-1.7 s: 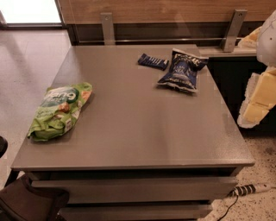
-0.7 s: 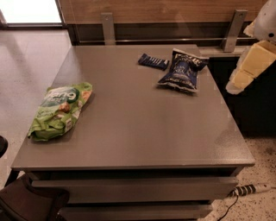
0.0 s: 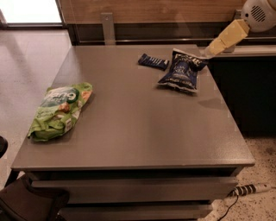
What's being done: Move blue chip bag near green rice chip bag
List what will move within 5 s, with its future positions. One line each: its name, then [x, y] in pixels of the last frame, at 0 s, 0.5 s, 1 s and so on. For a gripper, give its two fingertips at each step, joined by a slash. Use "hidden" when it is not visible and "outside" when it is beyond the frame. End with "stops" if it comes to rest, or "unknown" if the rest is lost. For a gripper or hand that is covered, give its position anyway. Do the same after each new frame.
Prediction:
robot gripper with yellow fingers: [207, 55]/[249, 18] [196, 49]/[243, 20] [188, 51]/[236, 25] [180, 57]/[228, 32] [174, 65]/[219, 41] [169, 73]/[211, 50] [164, 81]/[203, 59] [168, 81]/[194, 66] [169, 81]/[187, 69] [171, 80]/[183, 72] [172, 80]/[182, 72]

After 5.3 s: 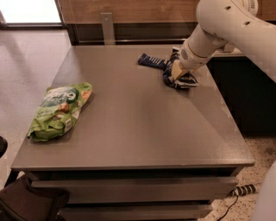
blue chip bag: [182, 69] [182, 69] [191, 64] [206, 53] [210, 46] [201, 50] [178, 66] [143, 76] [120, 79] [110, 80] [109, 81]
robot gripper with yellow fingers: [172, 80]/[182, 72] [172, 80]/[182, 72] [181, 74]/[190, 66] [198, 62]/[205, 53] [204, 55]/[210, 46] [196, 61]/[203, 51] [178, 80]/[184, 68] [146, 92]/[154, 78] [122, 93]/[129, 80] [109, 92]/[116, 81] [108, 92]/[114, 81]

